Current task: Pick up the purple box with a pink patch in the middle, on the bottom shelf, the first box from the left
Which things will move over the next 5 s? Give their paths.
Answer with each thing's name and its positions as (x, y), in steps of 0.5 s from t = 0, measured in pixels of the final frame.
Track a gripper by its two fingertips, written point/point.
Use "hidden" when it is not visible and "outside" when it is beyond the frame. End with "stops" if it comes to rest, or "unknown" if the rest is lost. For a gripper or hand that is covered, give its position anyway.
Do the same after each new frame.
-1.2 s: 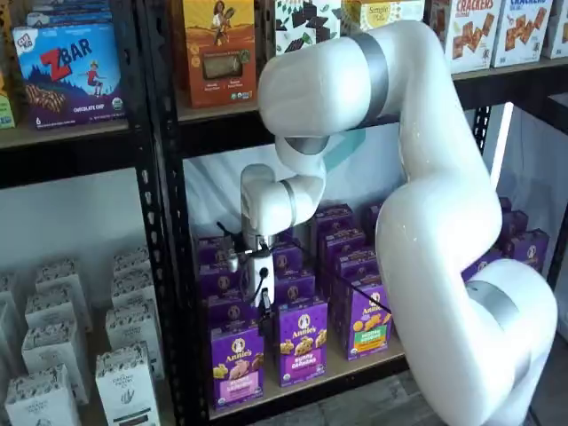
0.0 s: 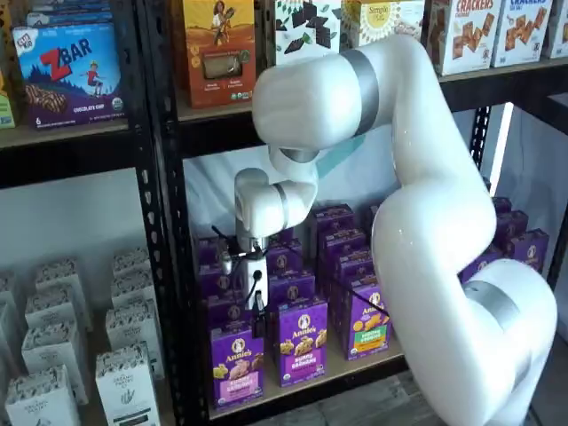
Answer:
robot gripper: (259, 337)/(252, 320) (254, 344)/(248, 327) (254, 351)/(248, 334) (254, 356)/(247, 340) (253, 358)/(247, 343) (252, 359)/(247, 346) stops

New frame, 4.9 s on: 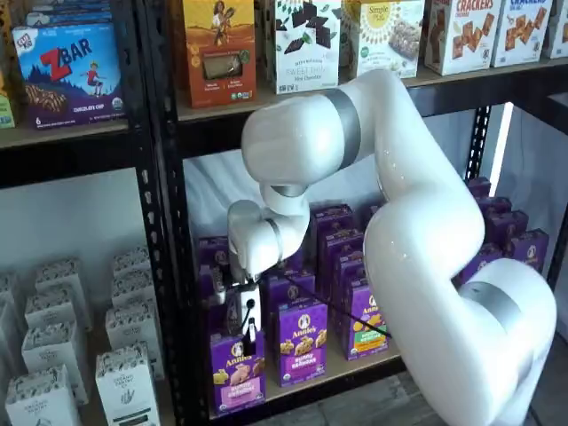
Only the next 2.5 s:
purple box with pink patch: (237, 371) (240, 372) (246, 372) (257, 367) (264, 364) (269, 362)
robot gripper: (249, 356)/(246, 348) (251, 355)/(248, 347) (258, 355)/(255, 347) (270, 350)/(266, 341) (278, 345)/(274, 337) (284, 341)/(279, 333)

